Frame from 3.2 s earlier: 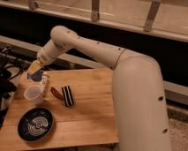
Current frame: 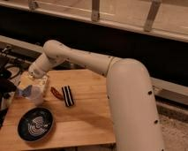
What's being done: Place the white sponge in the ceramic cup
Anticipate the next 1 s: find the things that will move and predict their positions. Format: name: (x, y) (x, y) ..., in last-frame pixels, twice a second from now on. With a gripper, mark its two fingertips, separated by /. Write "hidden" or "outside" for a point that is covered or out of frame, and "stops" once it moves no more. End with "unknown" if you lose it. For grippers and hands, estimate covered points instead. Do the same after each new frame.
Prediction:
robot's right gripper: (21, 86)/(22, 85) (22, 90)/(27, 84) (22, 92)/(31, 82)

